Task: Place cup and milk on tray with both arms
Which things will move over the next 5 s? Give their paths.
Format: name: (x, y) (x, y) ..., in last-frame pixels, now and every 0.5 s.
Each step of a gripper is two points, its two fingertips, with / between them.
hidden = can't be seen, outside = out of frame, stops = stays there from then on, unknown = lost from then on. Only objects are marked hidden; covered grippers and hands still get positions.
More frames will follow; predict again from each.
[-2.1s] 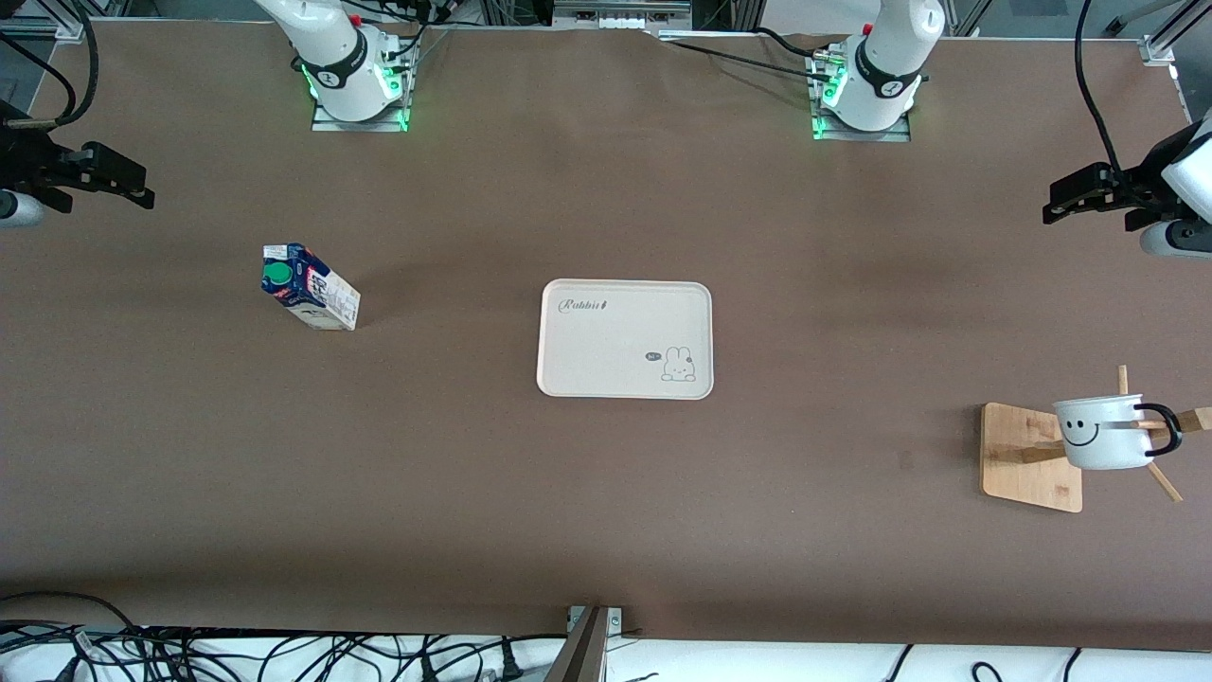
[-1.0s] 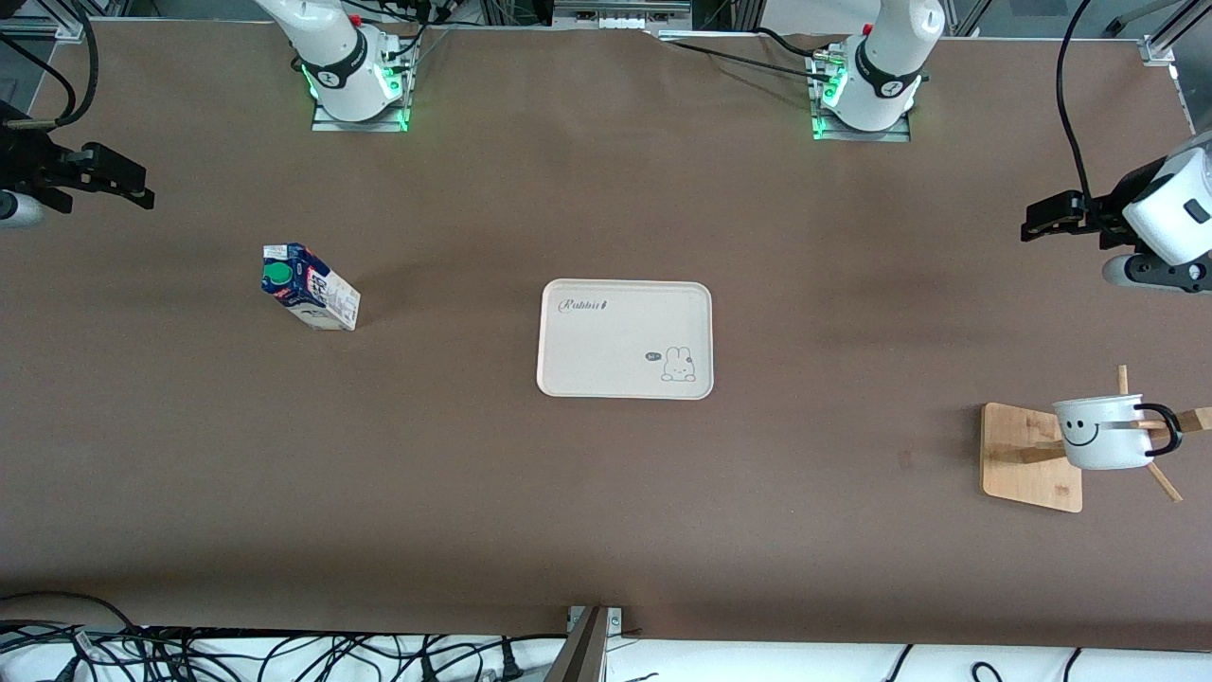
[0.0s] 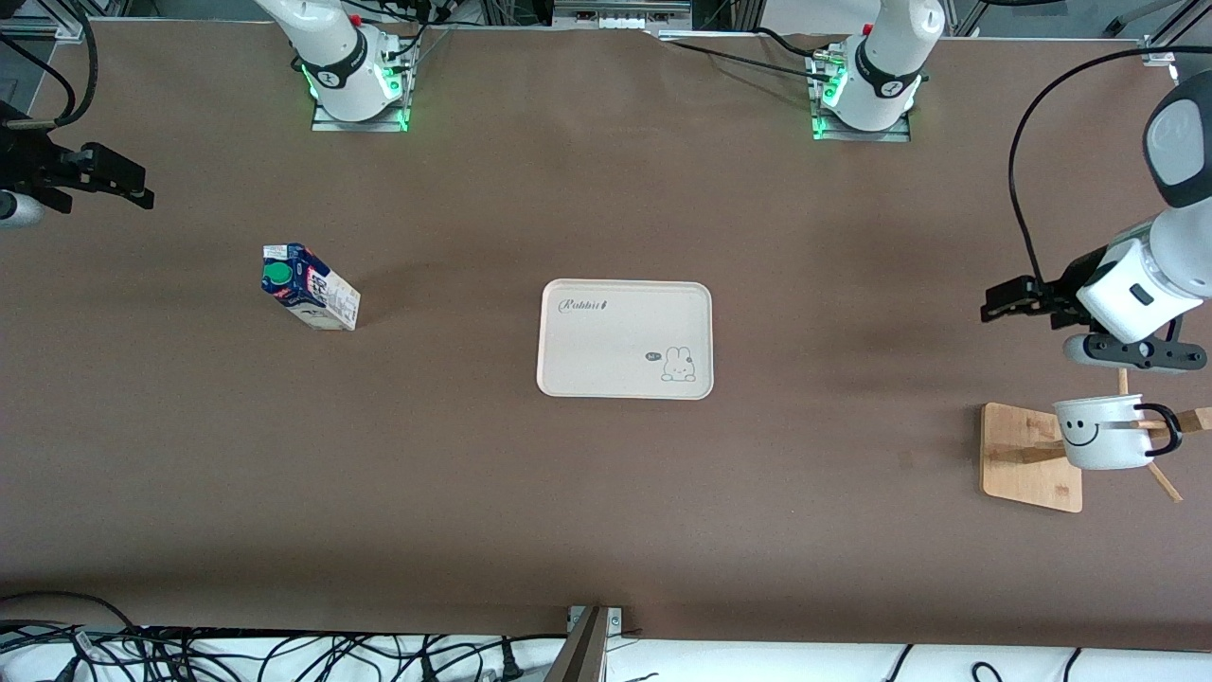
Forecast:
robot's left gripper: (984, 315)/(1048, 323) (954, 365)/(1013, 369) (943, 354)/(1002, 358) (992, 337)/(1050, 336) (1012, 351)/(1073, 348) (1006, 346)/(1065, 342) (1016, 351)/(1077, 345) (1012, 359)/(1072, 352) (1008, 365)/(1068, 357) (1008, 377)/(1068, 370) (1016, 395)/(1078, 388)

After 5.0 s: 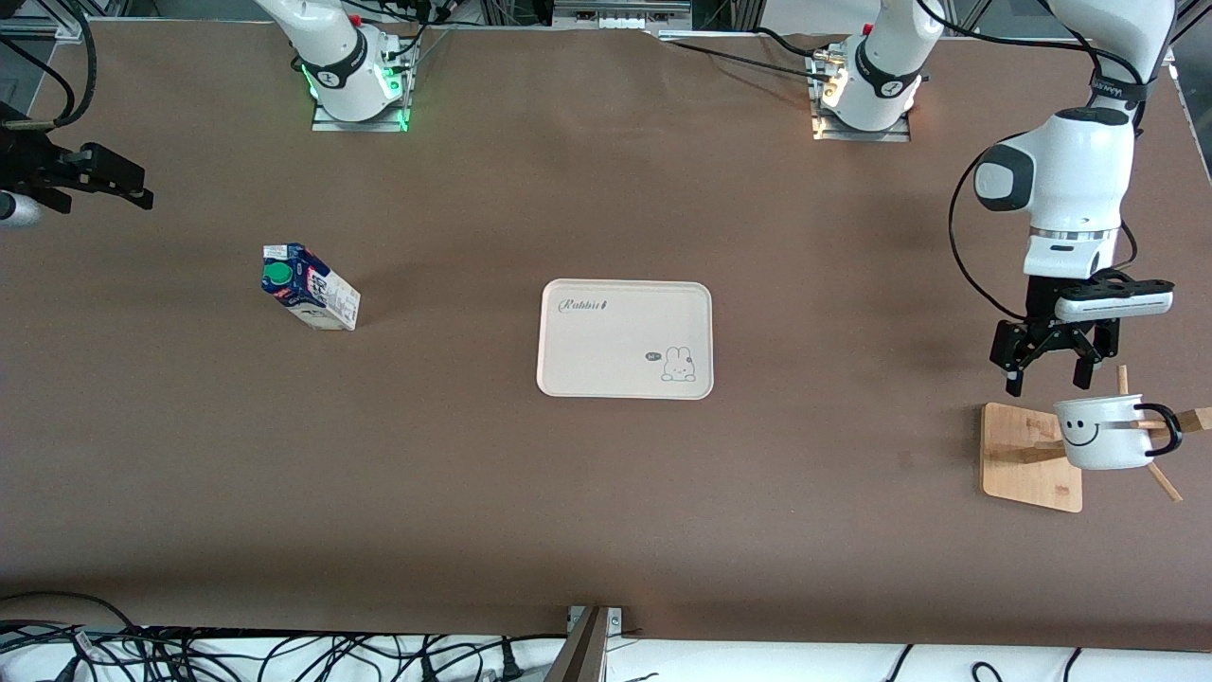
white smiley mug: (1110, 432) (1110, 432) (1110, 432) (1112, 428) (1125, 451) (1101, 451) (1077, 451) (1053, 451) (879, 390) (829, 367) (779, 344)
robot's left gripper: (1016, 395)/(1078, 388) (1023, 413)/(1088, 407) (1045, 428)/(1113, 422) (1059, 435)/(1129, 429) (1072, 442)/(1111, 439) (1070, 444)/(1077, 443) (1041, 443)/(1048, 443) (1002, 434)/(1009, 435) (846, 367)/(852, 368) (810, 323)/(816, 323) (748, 301)/(753, 301)

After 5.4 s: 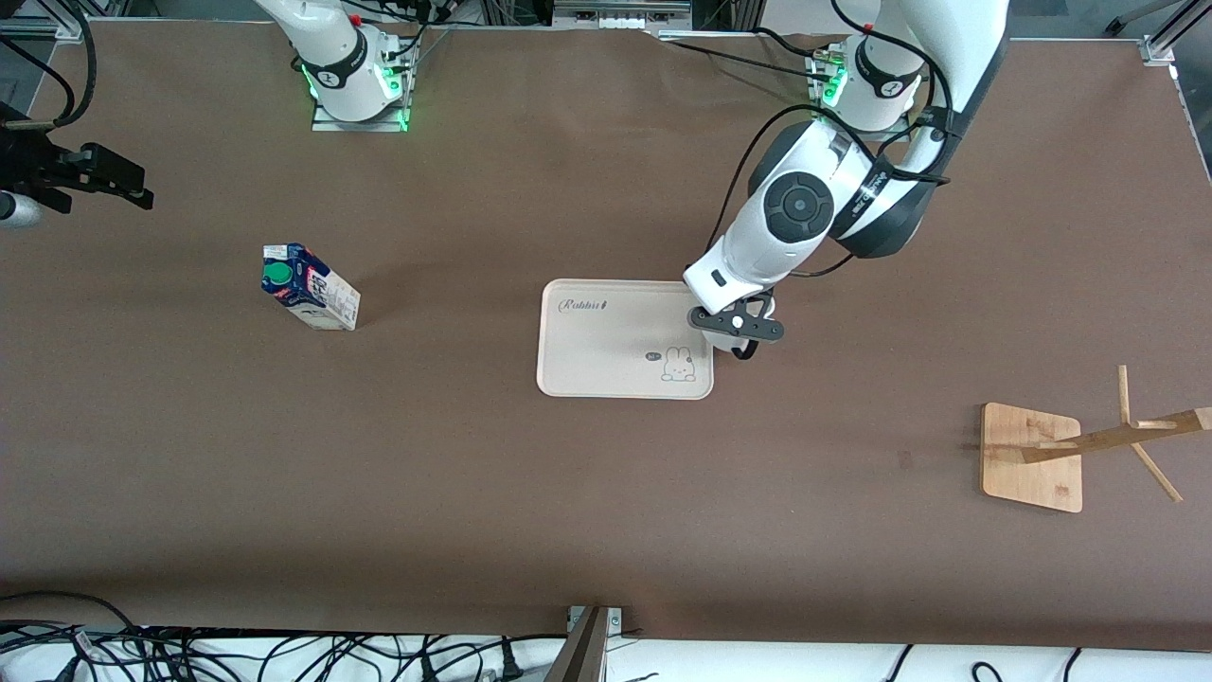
white smiley mug: (737, 324) (725, 318) (700, 312) (692, 311) (687, 312) stops
robot's left gripper: (710, 296)/(716, 297) (698, 293)/(703, 295) (673, 287)/(678, 288) (662, 286)/(667, 287) (657, 291)/(662, 292) (657, 291)/(662, 292) (652, 297)/(685, 308) (641, 297)/(689, 313) (639, 302)/(688, 318) (646, 288)/(695, 304) (646, 282)/(694, 298)
robot's right gripper: (71, 205)/(147, 202) (71, 205)/(147, 202) (72, 206)/(148, 203) (74, 207)/(149, 204) (74, 208)/(149, 205) (74, 208)/(149, 205) (74, 208)/(149, 205) (74, 208)/(149, 205) (75, 208)/(150, 205) (99, 199)/(171, 195) (107, 200)/(180, 194)

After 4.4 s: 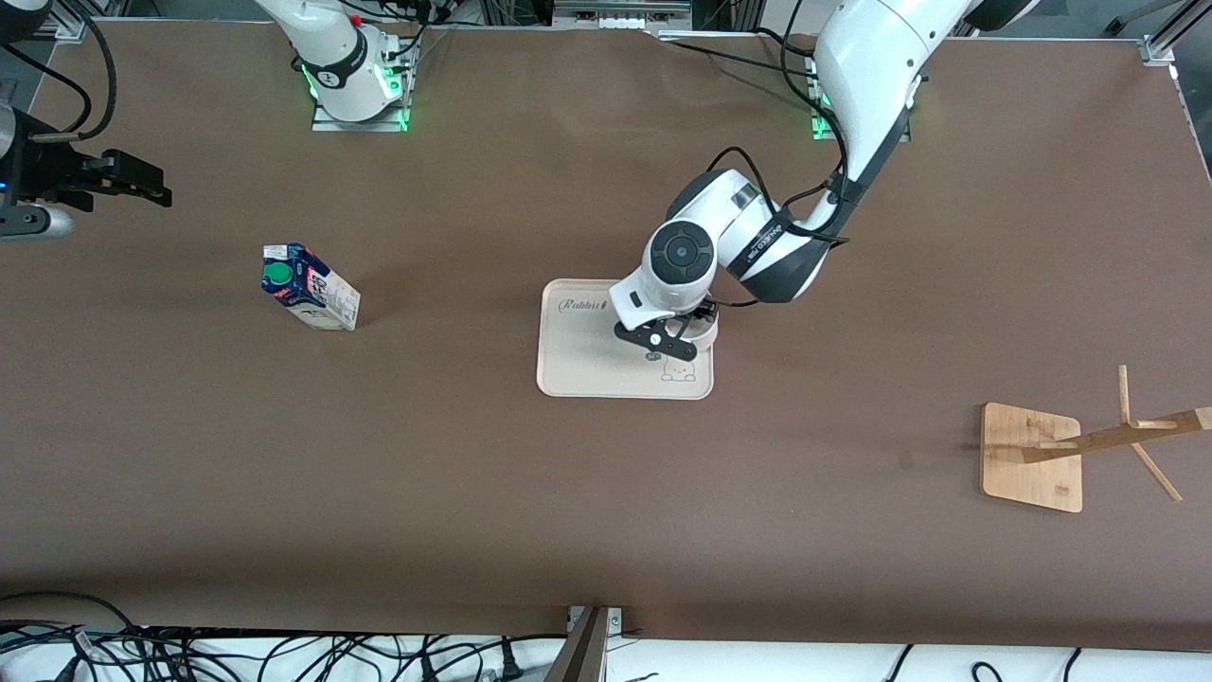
blue and white milk carton: (311, 288) (311, 288) (311, 288) (311, 288) (311, 288) (311, 288) (310, 294) (345, 304) (429, 308) (513, 311) (554, 313)
robot's left gripper: (643, 297)/(692, 313) (646, 281)/(694, 297) (657, 282)/(708, 298) (706, 270)/(767, 283) (823, 260)/(898, 261) (895, 265)/(972, 257) (967, 288)/(1040, 270) (1011, 300)/(1078, 280) (1002, 294)/(1073, 285) (990, 292)/(1062, 285) (963, 287)/(1042, 288)
robot's right gripper: (93, 203)/(165, 199) (107, 200)/(179, 194) (105, 200)/(178, 194) (139, 218)/(208, 209) (217, 271)/(276, 265) (252, 268)/(305, 263) (284, 271)/(308, 268) (336, 274)/(348, 272) (462, 263)/(475, 262) (520, 292)/(533, 291) (552, 292)/(567, 291)

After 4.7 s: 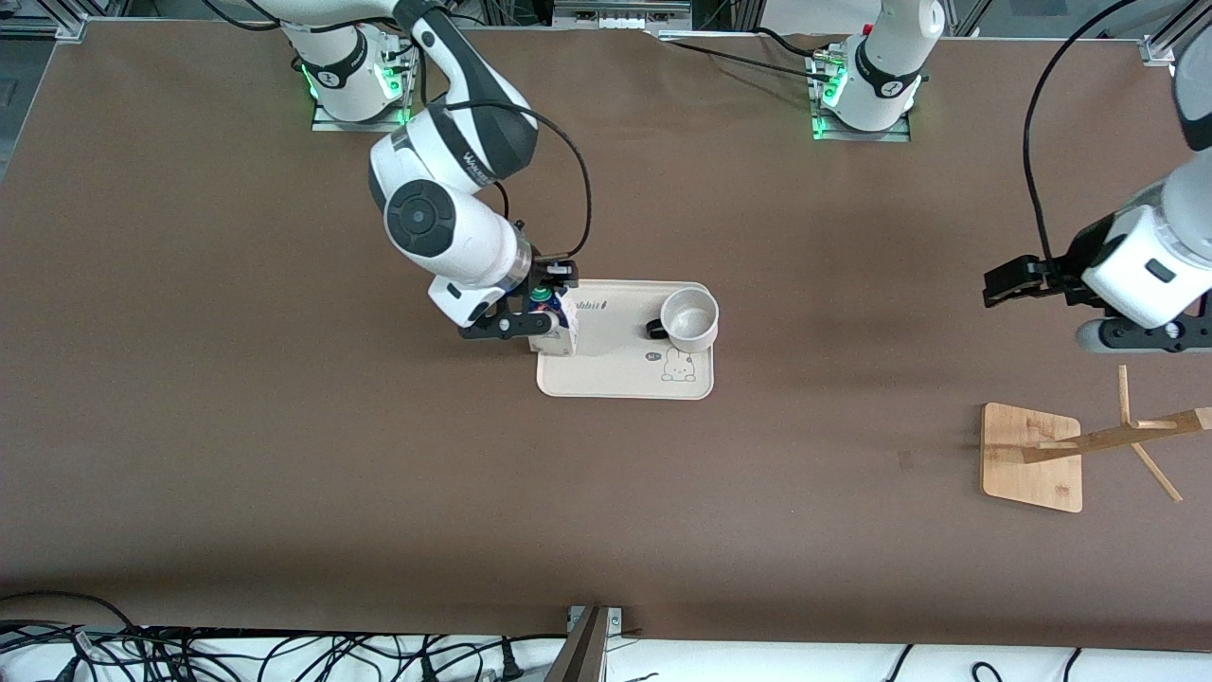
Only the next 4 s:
robot's left gripper: (987, 299)/(1061, 297) (982, 287)/(1060, 286) (1039, 311)/(1107, 300) (995, 267)/(1073, 262) (999, 254)/(1077, 249) (1050, 248)/(1122, 248) (1027, 243)/(1100, 250) stops
robot's right gripper: (540, 289)/(555, 288) (556, 296)/(571, 295) (549, 293)/(588, 290) (497, 286)/(557, 277) (370, 264)/(443, 259) (218, 246)/(292, 251) (91, 233)/(167, 234) (85, 191)/(160, 193) (95, 203)/(167, 206)

